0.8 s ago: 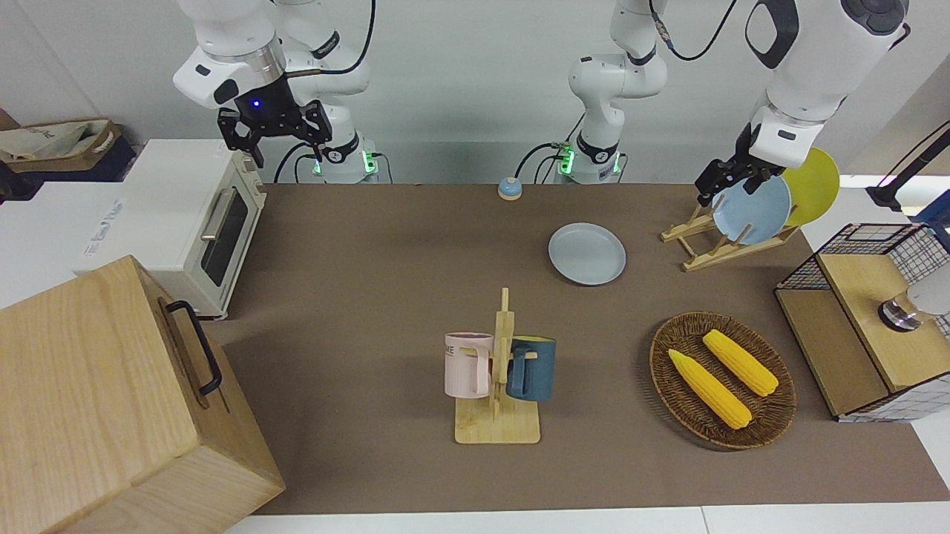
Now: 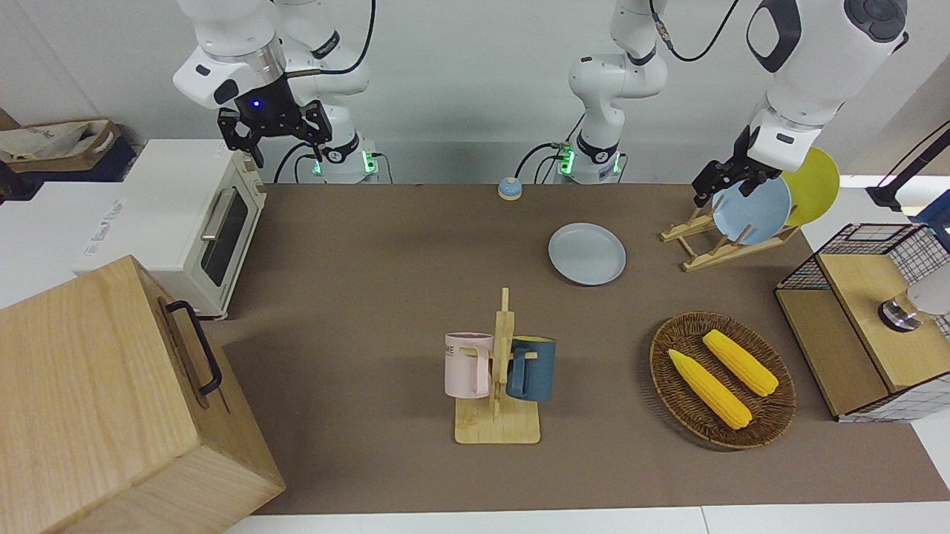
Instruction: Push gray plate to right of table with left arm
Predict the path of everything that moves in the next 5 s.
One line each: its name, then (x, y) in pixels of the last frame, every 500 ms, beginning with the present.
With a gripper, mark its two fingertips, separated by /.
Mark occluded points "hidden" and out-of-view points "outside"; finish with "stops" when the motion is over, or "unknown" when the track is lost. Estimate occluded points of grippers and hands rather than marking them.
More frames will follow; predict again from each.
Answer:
gray plate: (586, 254) (586, 254) (586, 254) (586, 254) (586, 254) (586, 259) (585, 270) (582, 270) (569, 273) (531, 272) (489, 272)
robot's left gripper: (699, 204)/(741, 193) (689, 213)/(729, 204) (670, 230)/(705, 219) (624, 243)/(655, 232) (599, 260)/(630, 249) (603, 263)/(627, 255) (614, 261)/(617, 260) (615, 261)/(617, 260) (603, 261)/(604, 260) (555, 260)/(556, 259) (514, 257)/(516, 256)

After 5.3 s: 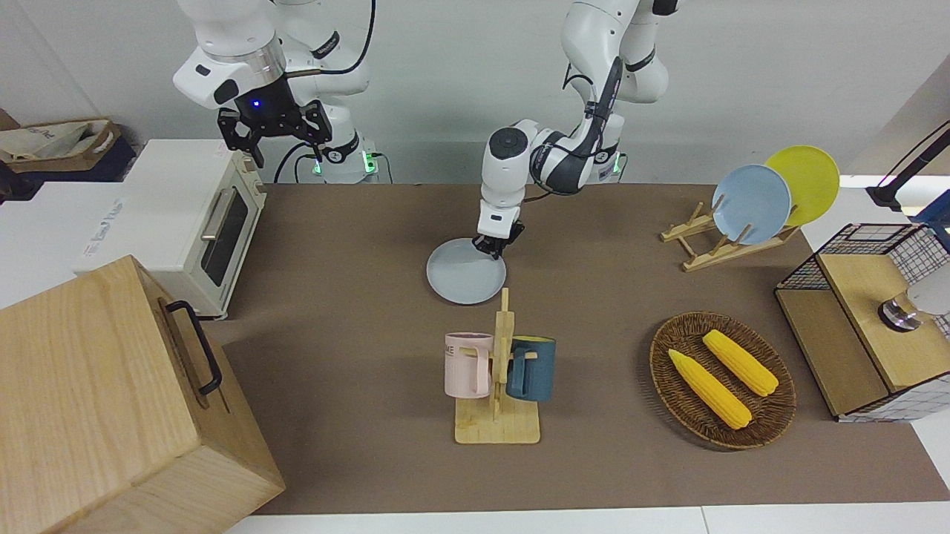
gray plate: (466, 271) (452, 269) (438, 267) (429, 266) stops
robot's left gripper: (495, 257)/(497, 256) (474, 254)/(476, 253) (460, 254)/(468, 250) (455, 257)/(486, 240) (490, 250)/(525, 235) (556, 229)/(596, 215) (611, 215)/(653, 204) (653, 199)/(696, 191) (660, 194)/(704, 186) (663, 195)/(708, 185) (676, 192)/(722, 183)

